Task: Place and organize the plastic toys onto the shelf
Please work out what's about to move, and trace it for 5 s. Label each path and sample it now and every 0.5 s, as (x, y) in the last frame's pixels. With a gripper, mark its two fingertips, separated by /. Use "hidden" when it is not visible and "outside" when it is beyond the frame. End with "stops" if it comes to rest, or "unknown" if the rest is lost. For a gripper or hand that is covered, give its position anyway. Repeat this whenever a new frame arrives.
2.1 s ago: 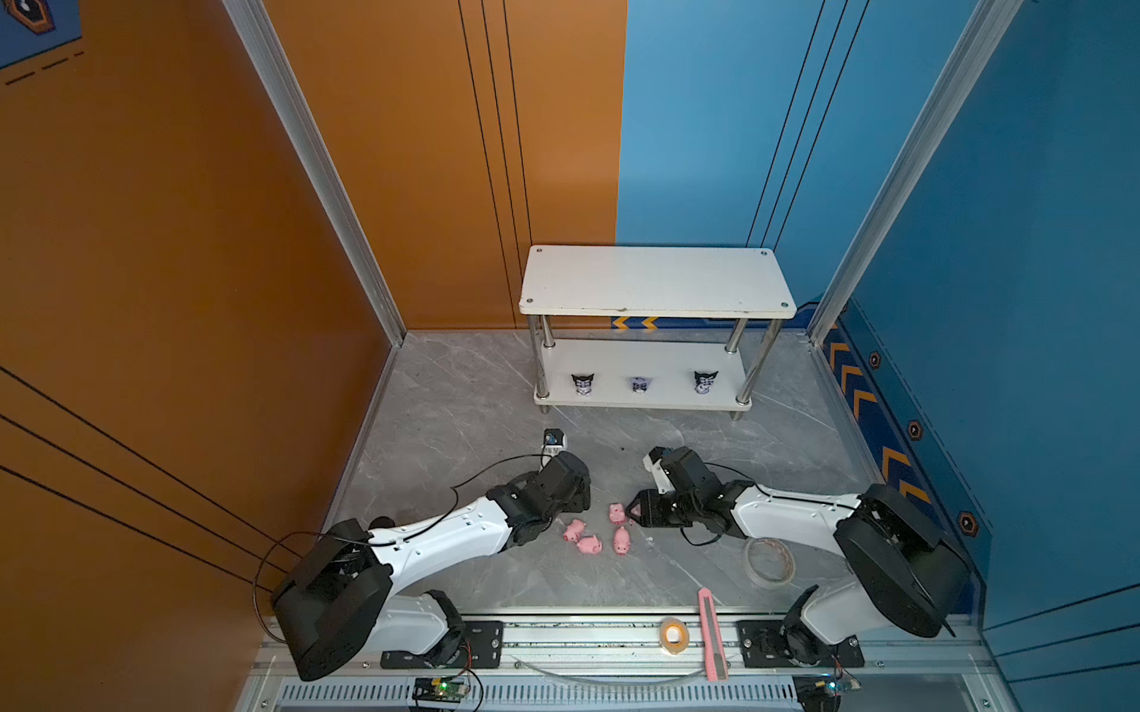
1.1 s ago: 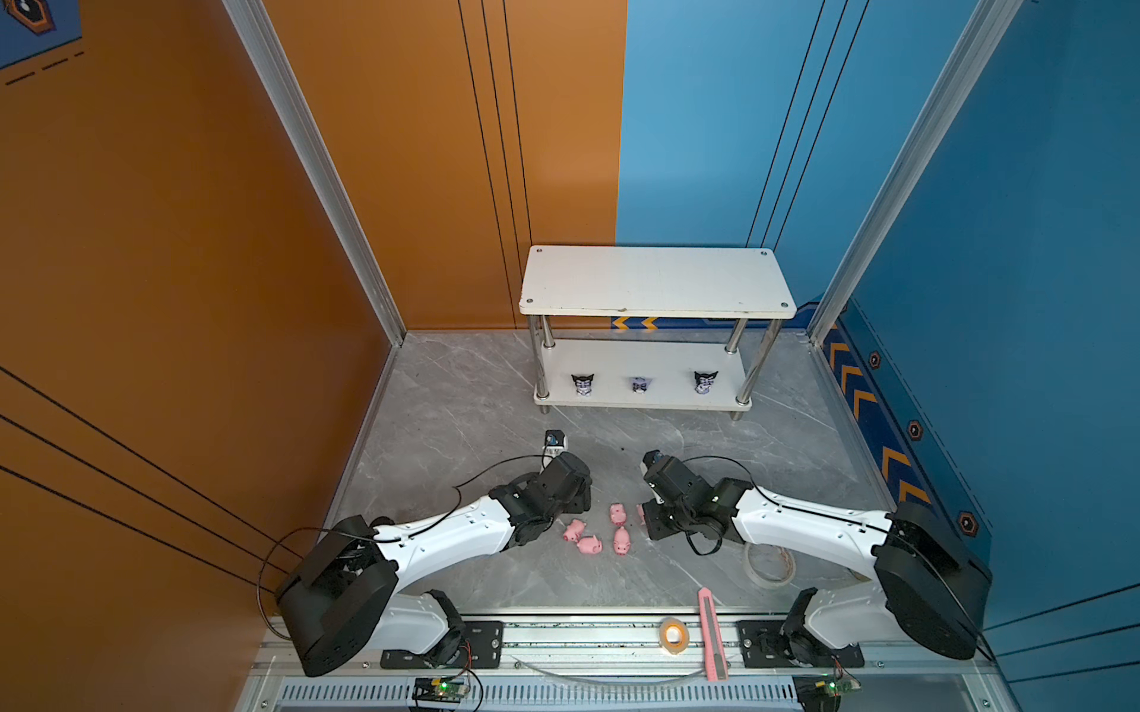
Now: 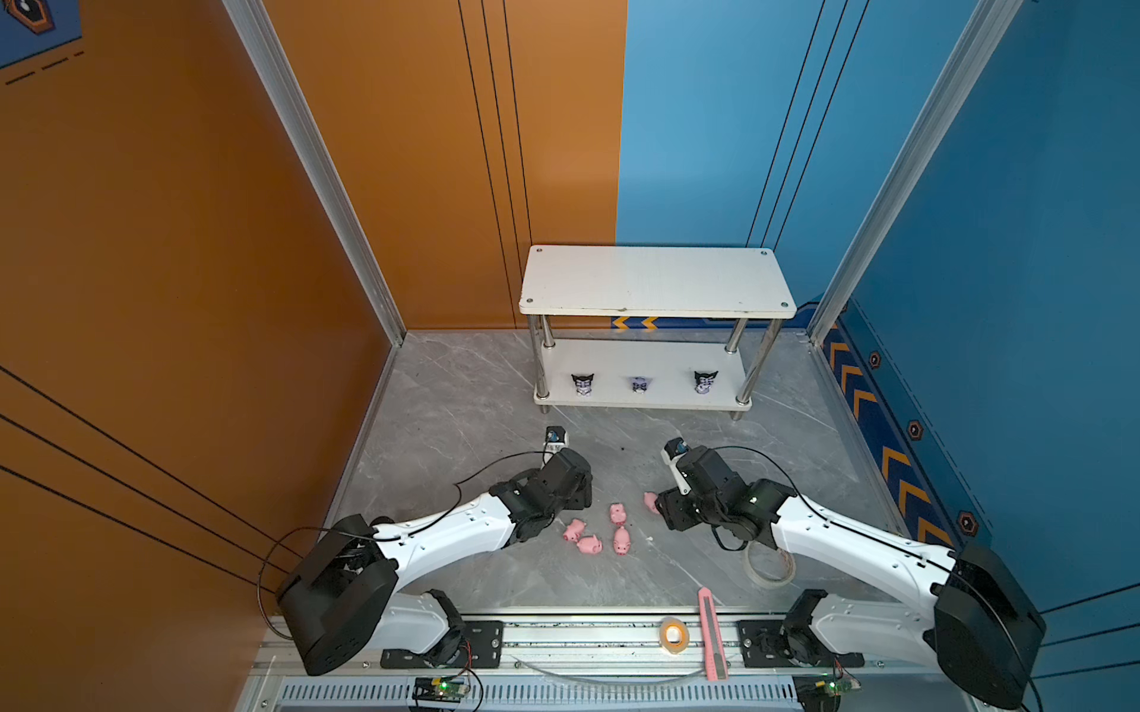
pink toy pig: (654, 502) (654, 502) hidden hidden (745, 347) hidden hidden hidden hidden hidden hidden
robot's left gripper: (553, 477)/(587, 477) (551, 474)/(585, 474) (545, 474)/(580, 473) (541, 475)/(576, 474) (536, 480)/(571, 479) (528, 480)/(564, 479) (530, 483)/(565, 481) (530, 484)/(565, 483) (530, 484)/(565, 482) (525, 481)/(561, 478) (521, 483)/(555, 480)
robot's right gripper: (658, 505)/(683, 495) (652, 520)/(676, 506) (650, 508)/(662, 501) (661, 478)/(666, 476) (738, 359)/(745, 358) (754, 307)/(760, 307) (749, 298)/(755, 298) (742, 300)/(761, 299) (732, 299)/(759, 299) (733, 302)/(764, 303) (713, 413)/(729, 409)

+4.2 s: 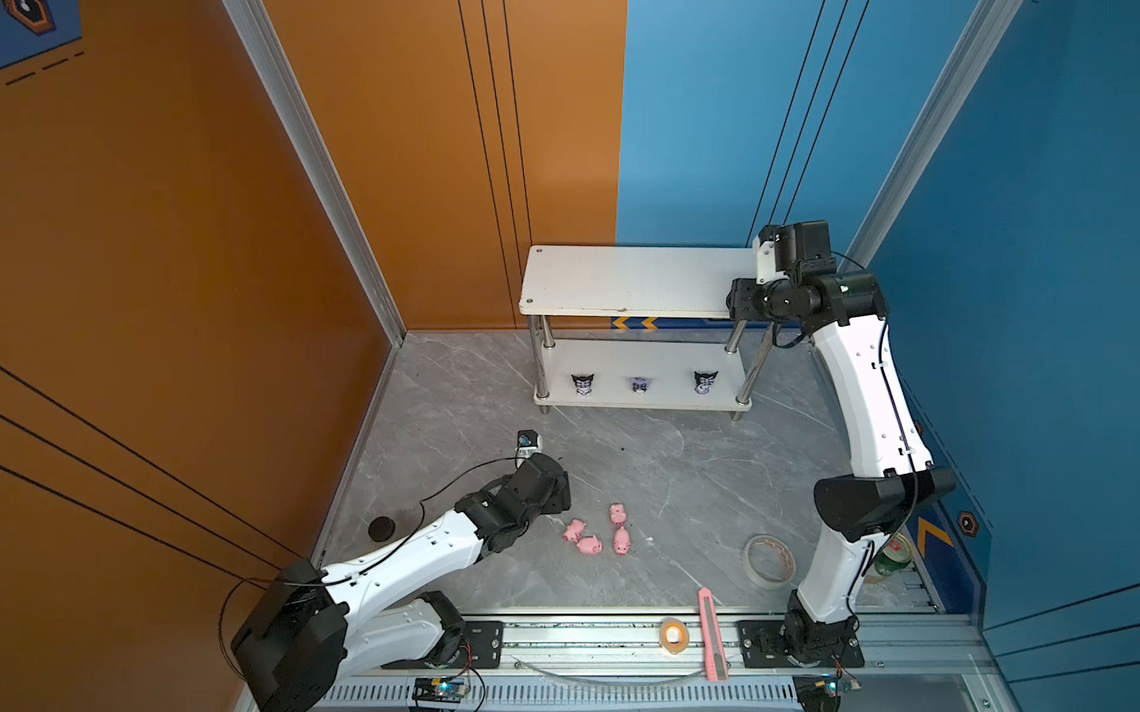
pink toy pig: (616, 514) (616, 514) (616, 514) (616, 514) (618, 508) (620, 501) hidden hidden (627, 490) hidden hidden
robot's right gripper: (729, 301)/(758, 302) (739, 322)/(773, 323) (676, 473)/(679, 472) (625, 522)/(626, 522) (622, 507)/(622, 507) (644, 504)/(645, 504) (620, 497)/(620, 497) (644, 506)/(645, 506) (626, 500)/(652, 491) (614, 501)/(638, 490) (625, 493)/(633, 490)

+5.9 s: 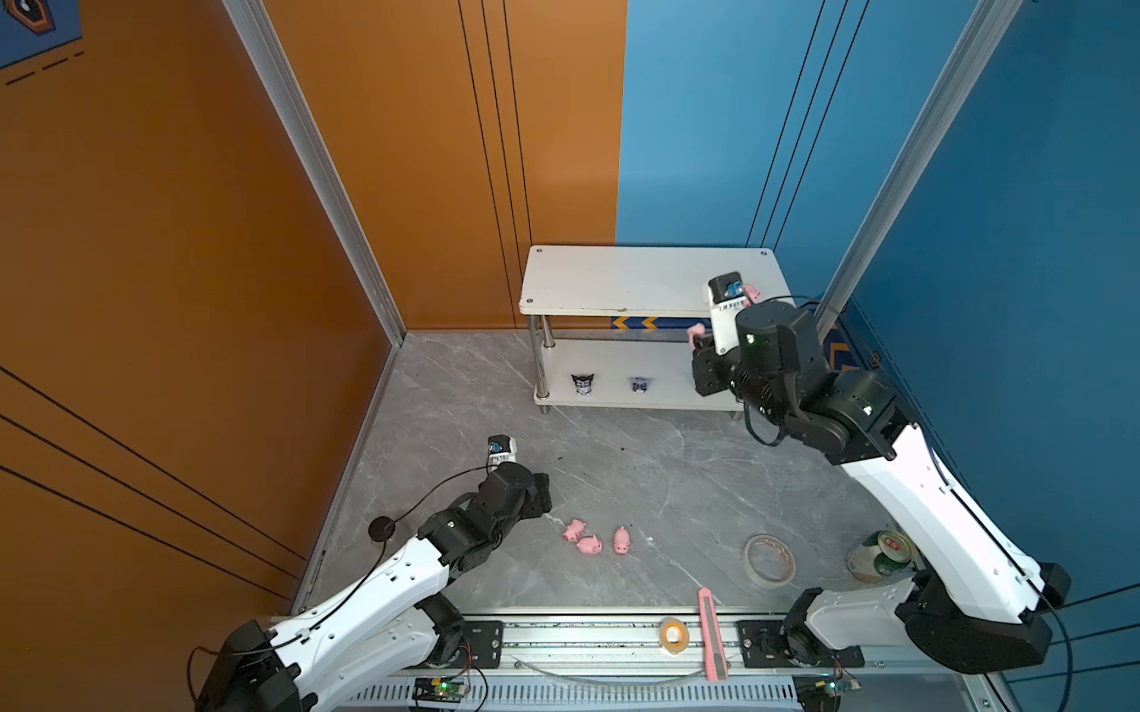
pink toy pig: (696, 333) (700, 290) hidden hidden hidden (695, 292) hidden hidden (686, 290) stops
robot's right gripper: (695, 341)/(700, 339) (698, 292)/(702, 291) (697, 293)/(702, 292) (698, 294)/(702, 293) (693, 294)/(709, 293) (691, 295)/(712, 293) (686, 296)/(714, 294) (677, 298)/(704, 297) (669, 301)/(695, 299) (690, 341)/(716, 338) (659, 497)/(678, 488)

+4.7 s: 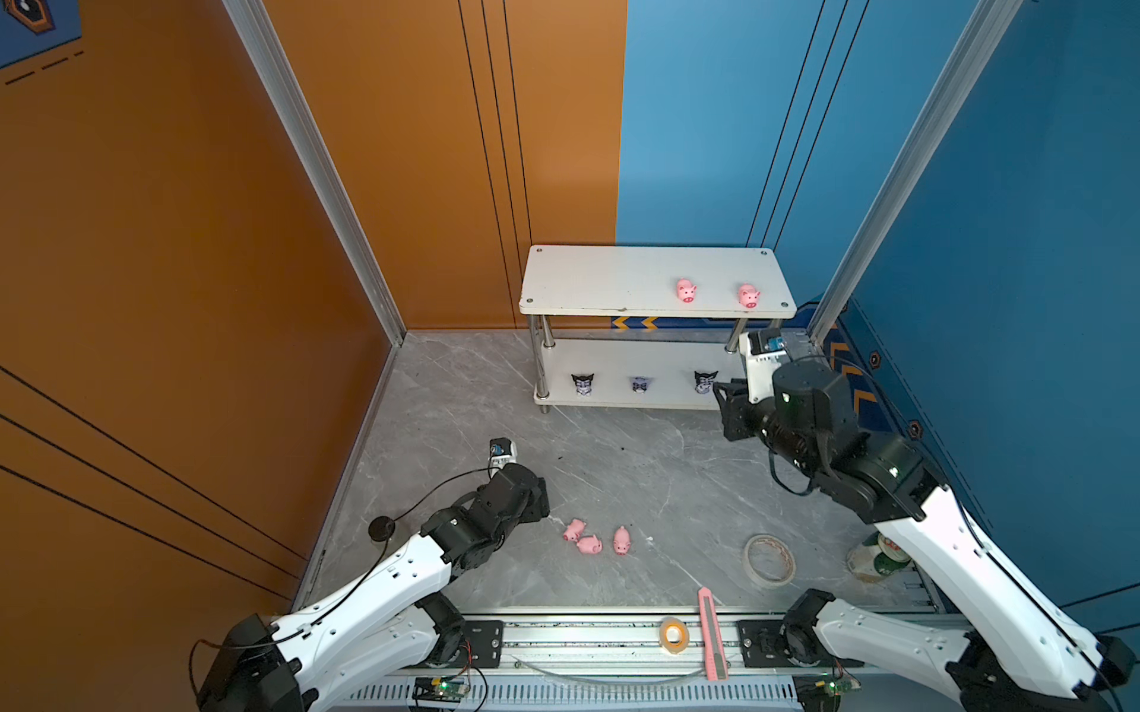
pink toy pig: (622, 539) hidden hidden hidden hidden hidden (638, 292) hidden hidden hidden hidden
robot's left gripper: (508, 489)/(544, 485) (513, 490)/(548, 486) (517, 489)/(552, 486) (516, 489)/(551, 486) (513, 484)/(549, 480) (499, 486)/(535, 480) (488, 491)/(525, 484) stops
robot's right gripper: (712, 387)/(728, 384) (639, 545)/(664, 529) (614, 552)/(637, 540) (618, 538)/(625, 534) (637, 357)/(644, 355) (634, 301)/(640, 299) (636, 301)/(643, 300) (632, 300)/(644, 298) (625, 301)/(647, 298) (622, 301)/(647, 297) (651, 276)/(680, 273)

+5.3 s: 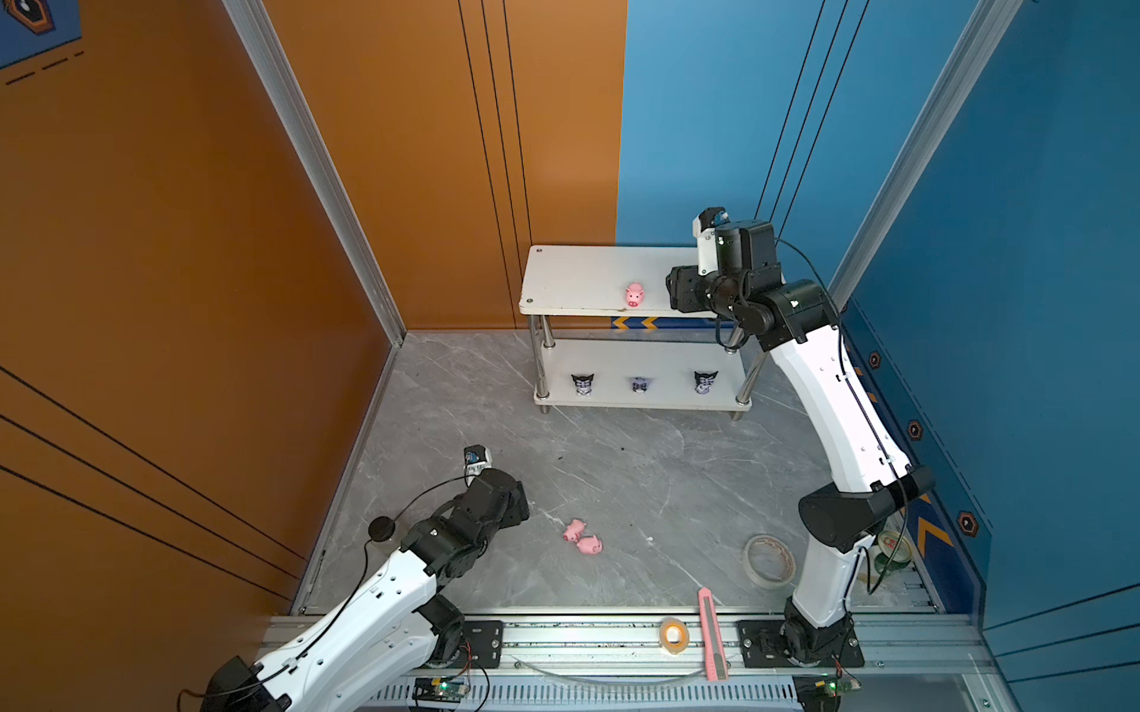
robot's left gripper: (484, 497)/(521, 488) (485, 499)/(522, 491) (486, 497)/(522, 489) (486, 497)/(522, 489) (486, 496)/(522, 487) (486, 496)/(522, 487) (486, 496)/(522, 487) (485, 494)/(521, 485) (500, 507)/(531, 503) (508, 522)/(534, 519) (500, 514)/(528, 510)
robot's right gripper: (668, 281)/(700, 278) (669, 286)/(700, 284) (672, 290)/(695, 289) (676, 291)/(690, 290) (677, 292)/(691, 291) (679, 295)/(694, 294) (674, 295)/(700, 294) (686, 291)/(719, 289) (653, 424)/(662, 420) (598, 536)/(600, 535) (584, 540)/(585, 539)

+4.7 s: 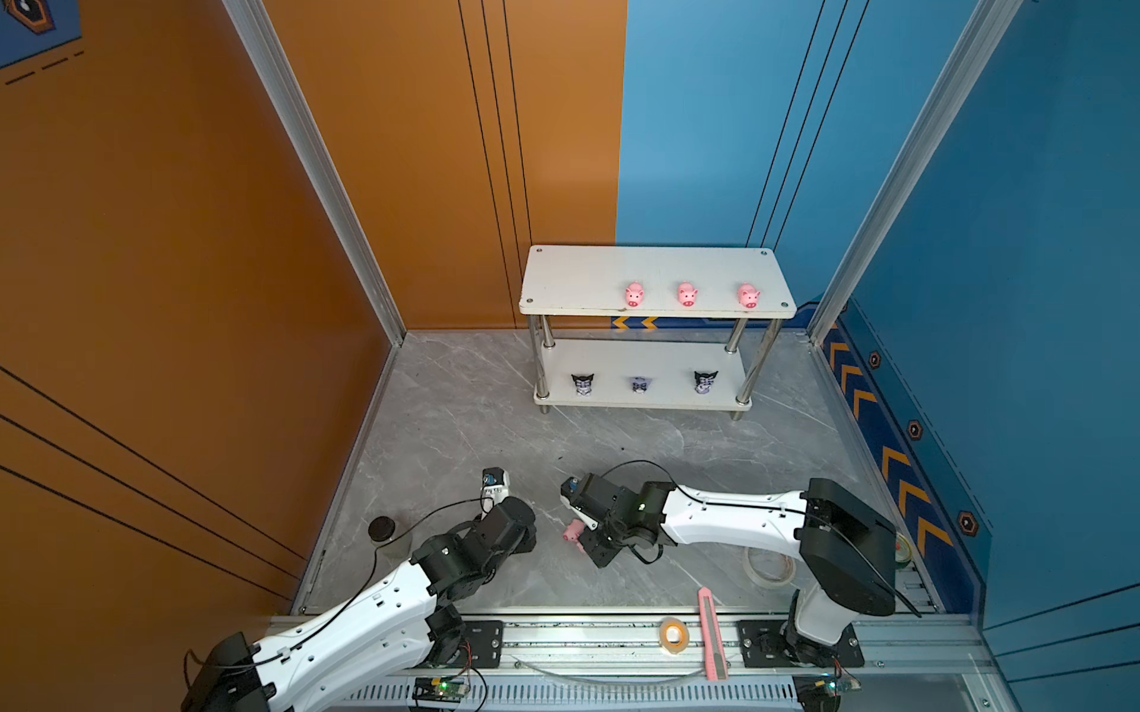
robot's left gripper: (505, 517)/(531, 514) (498, 514)/(526, 508) (499, 511)/(527, 506) (512, 512)/(547, 511) (539, 518)/(567, 522) (540, 515)/(571, 520) (550, 517)/(563, 519) (575, 394)/(593, 397) (581, 300)/(599, 300) stops
robot's right gripper: (590, 543)/(591, 543) (580, 533)/(580, 532) (557, 520)/(558, 520) (583, 474)/(585, 473) (638, 459)/(646, 457) (641, 463)/(649, 461) (642, 461)/(651, 459) (660, 456)/(668, 454) (691, 459)/(700, 458) (694, 467)/(702, 467) (693, 472)/(701, 472)

